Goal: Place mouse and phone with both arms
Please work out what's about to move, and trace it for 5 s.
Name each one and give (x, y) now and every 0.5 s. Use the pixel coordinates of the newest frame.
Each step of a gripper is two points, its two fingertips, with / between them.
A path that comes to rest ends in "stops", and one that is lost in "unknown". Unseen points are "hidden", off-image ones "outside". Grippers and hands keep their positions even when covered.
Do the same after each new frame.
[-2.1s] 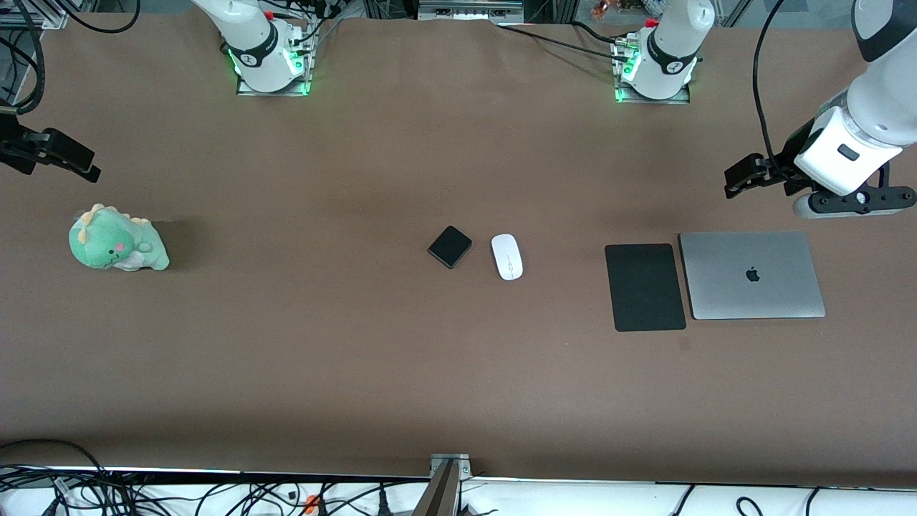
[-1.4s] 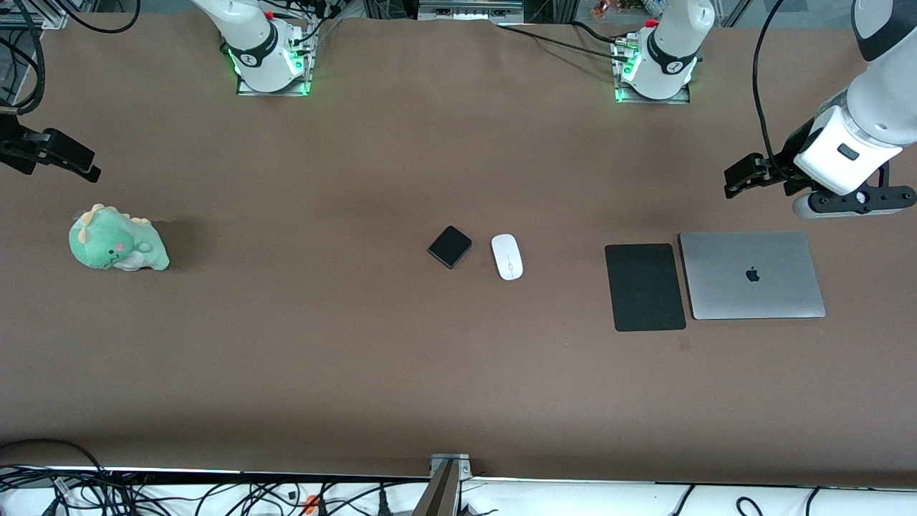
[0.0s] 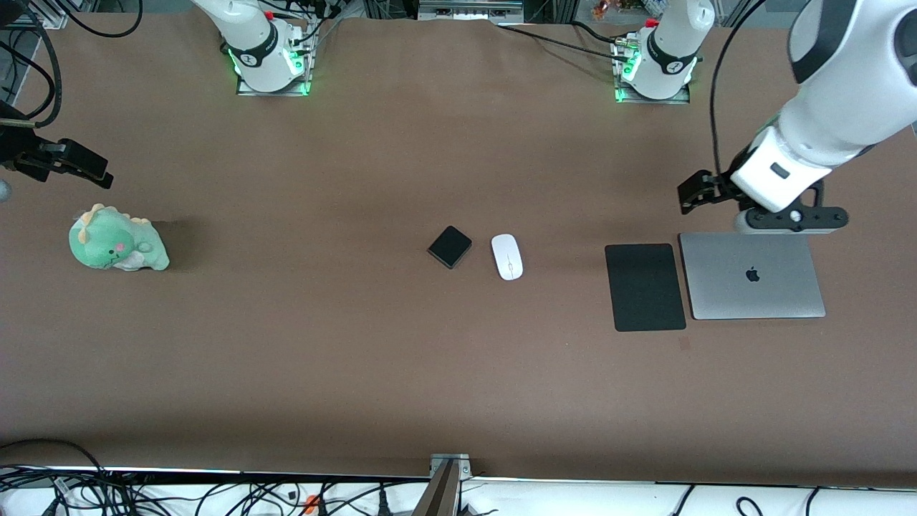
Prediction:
white computer mouse: (507, 257) (507, 257) (507, 257) (507, 257) (507, 257) (507, 257) (507, 257) (527, 267) (546, 277) (583, 285) (632, 290)
robot's left gripper: (682, 209)/(735, 209) (609, 230)/(658, 227) (539, 250)/(582, 241) (497, 251)/(535, 240) (479, 247)/(516, 240) (480, 247)/(516, 241) (484, 248)/(519, 243) (490, 249)/(513, 246) (508, 261)/(532, 258) (567, 271)/(592, 271) (622, 275)/(646, 278)
robot's right gripper: (51, 177)/(109, 184) (86, 186)/(138, 192) (104, 193)/(154, 198) (147, 208)/(195, 215) (173, 218)/(220, 225) (179, 219)/(225, 227) (179, 219)/(225, 227) (179, 220)/(226, 227) (186, 220)/(233, 227) (223, 225)/(269, 235) (298, 228)/(339, 245)

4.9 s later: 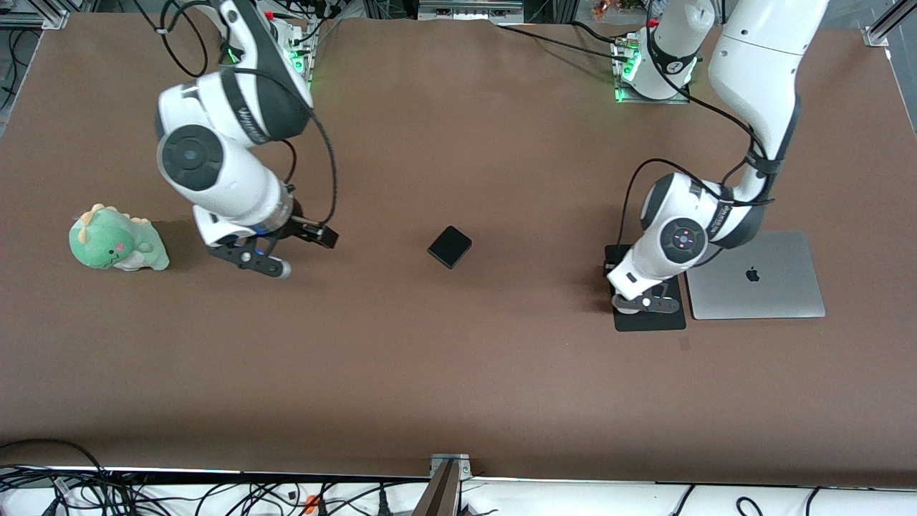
white computer mouse: (628, 291) (647, 286) stops
small black phone: (450, 247) (450, 247) (450, 247) (450, 247) (450, 247) (450, 247) (450, 247) (450, 247) (444, 249) (411, 261) (345, 276)
robot's left gripper: (613, 276)/(637, 278) (633, 272)/(658, 275) (638, 269)/(677, 272) (684, 241)/(731, 243) (732, 195)/(792, 194) stops
robot's right gripper: (283, 228)/(326, 243) (353, 228)/(389, 249) (408, 226)/(440, 245) (419, 234)/(450, 254) (427, 244)/(457, 263) (436, 246)/(467, 264) (433, 245)/(464, 263) (431, 241)/(461, 259) (432, 245)/(458, 259) (399, 250)/(429, 261) (317, 278)/(354, 282)

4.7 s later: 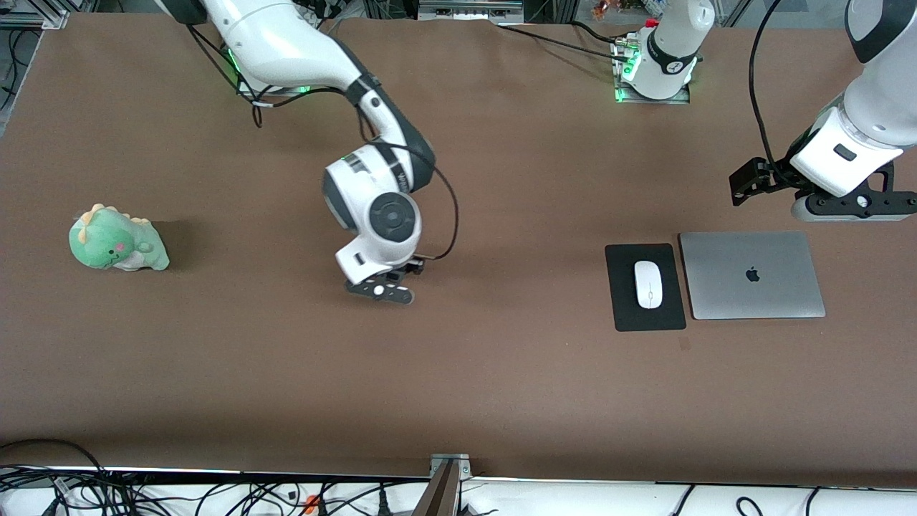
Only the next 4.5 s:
small black phone: (396, 267) (301, 284) (247, 278) (209, 268) stops
robot's right gripper: (367, 263)/(401, 270) (273, 288)/(311, 291) (212, 293)/(247, 295) (189, 273)/(222, 273) (186, 273)/(218, 273) (185, 274)/(222, 274) (179, 269)/(218, 269) (139, 245)/(182, 245) (66, 183)/(120, 182) (15, 180)/(78, 180)

